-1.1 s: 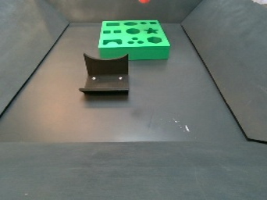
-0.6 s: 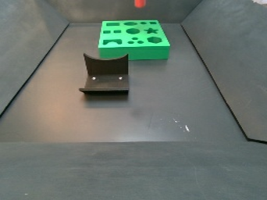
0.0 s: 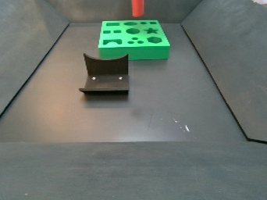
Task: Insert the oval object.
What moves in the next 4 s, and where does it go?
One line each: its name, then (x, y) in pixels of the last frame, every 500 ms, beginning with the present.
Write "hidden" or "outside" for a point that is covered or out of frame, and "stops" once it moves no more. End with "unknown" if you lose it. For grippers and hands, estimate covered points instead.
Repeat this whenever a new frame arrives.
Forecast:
red oval peg: (138, 8) (134, 10) (131, 11) (128, 12) (128, 12) (130, 12) stops

